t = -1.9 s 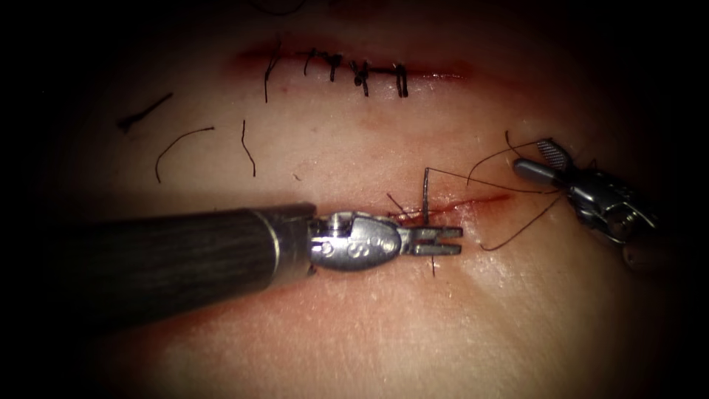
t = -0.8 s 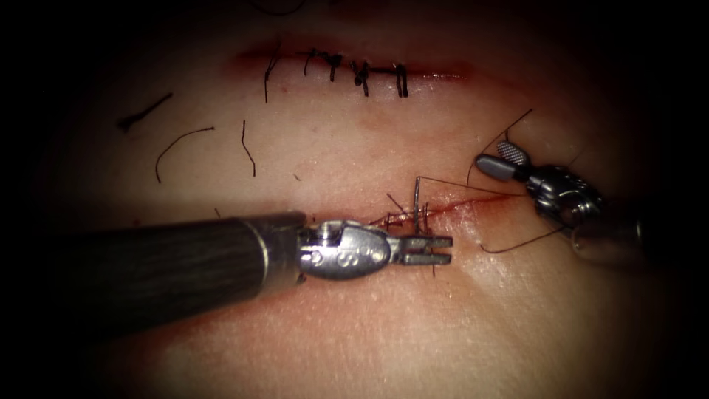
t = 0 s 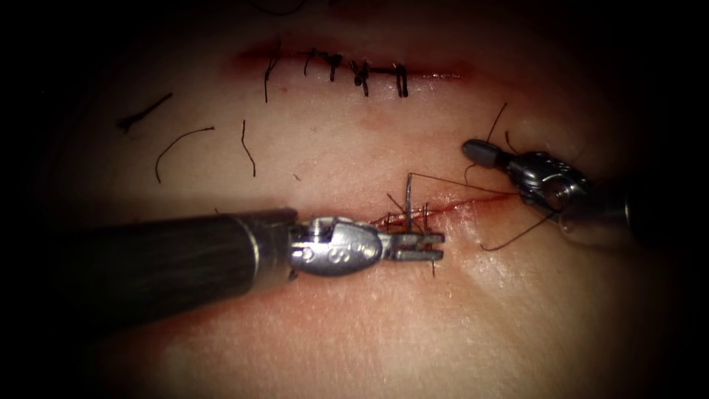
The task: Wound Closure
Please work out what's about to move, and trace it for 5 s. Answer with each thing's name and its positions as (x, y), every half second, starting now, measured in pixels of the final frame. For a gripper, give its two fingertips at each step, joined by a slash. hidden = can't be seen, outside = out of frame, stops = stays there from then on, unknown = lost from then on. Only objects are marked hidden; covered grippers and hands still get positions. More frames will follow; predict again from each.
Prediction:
curved suture needle: (409, 211) (408, 116) hidden hidden hidden hidden hidden hidden hidden hidden hidden
long black suture thread: (491, 188) (483, 190) (462, 158) (454, 145) (453, 143) (453, 142) (457, 147) (458, 151) (460, 159) (451, 140) (451, 136)
left gripper: (444, 238)/(442, 255) (433, 128)/(434, 144) outside outside outside outside outside outside outside outside outside
right gripper: (465, 145)/(463, 149) (466, 179)/(464, 183) (464, 213)/(462, 217) (469, 234)/(466, 239) (477, 251)/(474, 256) (485, 269)/(482, 273) (490, 288)/(487, 292) (477, 304)/(474, 309) (476, 328)/(473, 332) (476, 362)/(473, 367) (475, 367)/(472, 371)

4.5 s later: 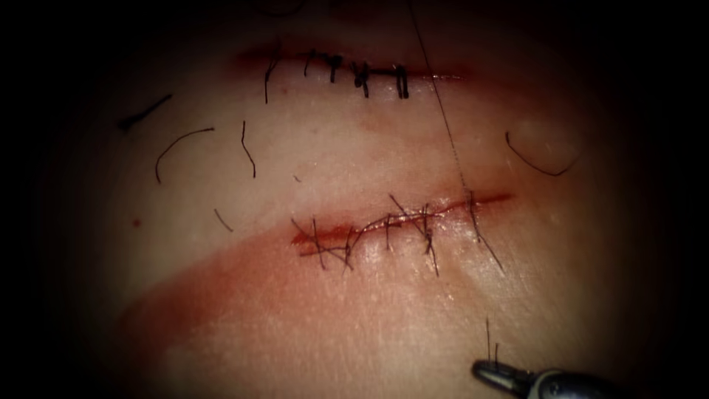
curved suture needle: hidden hidden hidden hidden hidden (361, 54) (318, 86) (320, 67) (336, 167) (330, 218) (325, 168)
long black suture thread: (451, 139) (451, 136) (442, 136) (430, 128) (418, 135) (410, 166) (398, 177) (404, 172) (412, 184) (430, 191) (427, 203)
left gripper: outside outside outside outside outside (423, 53)/(431, 78) (388, 89)/(393, 114) (394, 65)/(401, 93) (418, 177)/(425, 212) (399, 233)/(408, 259) (374, 167)/(379, 186)
right gripper: (476, 365)/(473, 369) (475, 367)/(472, 371) (483, 370)/(464, 395) (493, 377)/(476, 396) (473, 292)/(465, 341) (408, 162)/(400, 207) (366, 147)/(360, 192) (353, 173)/(349, 216) (358, 103)/(348, 139) (383, 94)/(381, 133) (417, 123)/(440, 168)

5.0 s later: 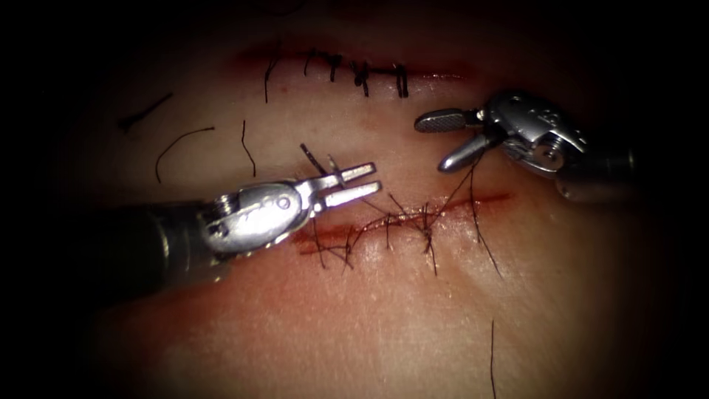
curved suture needle: (325, 168) (370, 125) (375, 121) (379, 117) (379, 109) (377, 108) (368, 150) (356, 209) hidden hidden hidden
long black suture thread: (427, 203) (438, 196) (449, 199) (461, 202) (464, 207) (459, 214) (448, 211) (428, 225) (413, 262) (415, 258) (417, 254)
left gripper: (374, 167)/(379, 186) (419, 125)/(424, 142) (425, 120)/(431, 137) (431, 114)/(437, 133) (433, 105)/(439, 124) (430, 106)/(436, 125) (420, 152)/(425, 170) (404, 216)/(409, 235) outside outside outside
right gripper: (417, 123)/(440, 168) (445, 199)/(472, 222) (456, 218)/(489, 235) (467, 236)/(507, 248) (470, 250)/(510, 262) (472, 265)/(495, 273) (479, 248)/(485, 251) (482, 196)/(487, 200) (474, 174)/(478, 179) (474, 159)/(477, 164) (473, 143)/(477, 149)

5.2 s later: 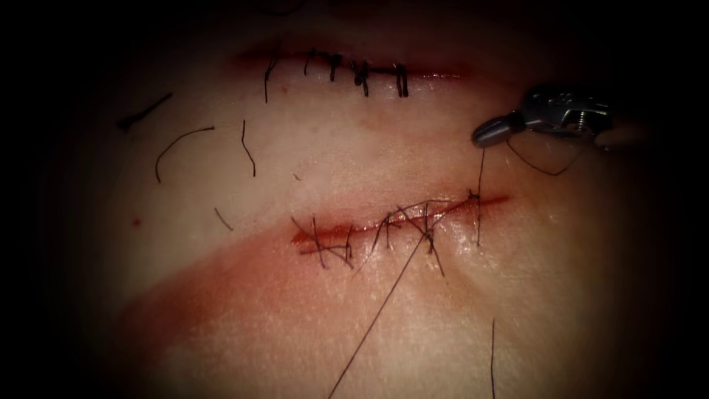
curved suture needle: hidden hidden hidden hidden hidden hidden (347, 272) (356, 159) (378, 145) (369, 207) (382, 254)
long black suture thread: (418, 253) (431, 255) (445, 257) (461, 258) (462, 260) (432, 251) (431, 170) (441, 143) (456, 158) (454, 179) (456, 192)
left gripper: outside outside outside outside outside outside (420, 300)/(422, 331) (415, 174)/(419, 198) (425, 156)/(427, 174) (411, 219)/(412, 235) (425, 268)/(426, 285)
right gripper: (473, 136)/(476, 143) (467, 136)/(470, 142) (470, 125)/(473, 137) (518, 86)/(520, 122) (555, 107)/(553, 145) (437, 165)/(436, 210) (422, 197)/(419, 244) (445, 206)/(442, 256) (450, 195)/(446, 246) (467, 156)/(453, 200) (478, 146)/(460, 182)

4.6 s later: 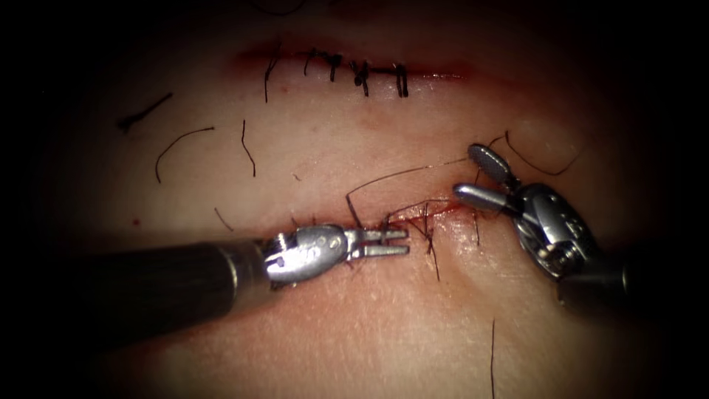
curved suture needle: (366, 222) (387, 262) (407, 302) (424, 337) (424, 344) (416, 313) (398, 167) (388, 80) hidden hidden hidden
long black suture thread: (452, 183) (458, 195) (463, 207) (468, 216) (467, 217) (465, 210) (456, 193) (449, 176) (443, 160) (440, 146) (446, 144)
left gripper: (407, 234)/(408, 249) (430, 277)/(430, 293) (452, 320)/(453, 337) (471, 357)/(471, 375) (472, 364)/(472, 383) (462, 333)/(461, 351) (432, 180)/(434, 197) (414, 89)/(418, 104) outside outside outside
right gripper: (471, 147)/(455, 190) (480, 145)/(462, 180) (490, 143)/(468, 170) (494, 142)/(469, 161) (472, 144)/(452, 158) (450, 162)/(448, 166) (462, 201)/(459, 206) (470, 233)/(468, 239) (474, 257)/(472, 262) (479, 266)/(476, 272) (485, 271)/(483, 277)

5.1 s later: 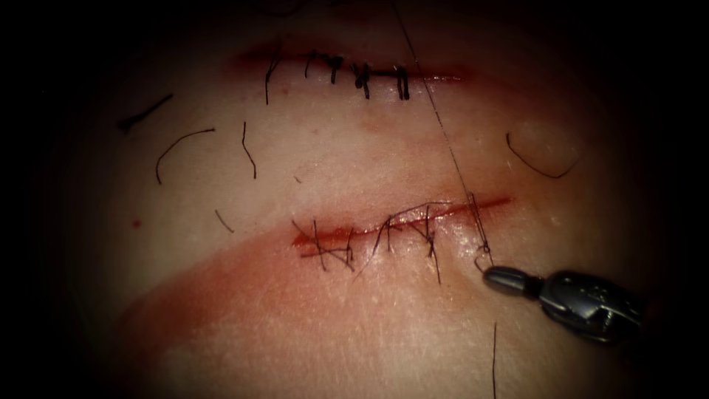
right gripper: (486, 273)/(484, 278) (490, 270)/(487, 276) (495, 265)/(482, 306) (485, 246)/(473, 288) (475, 227)/(464, 270) (469, 211)/(459, 253) (470, 198)/(459, 239) (462, 192)/(450, 231) (447, 191)/(434, 230) (432, 192)/(421, 225) (428, 203)/(423, 216)

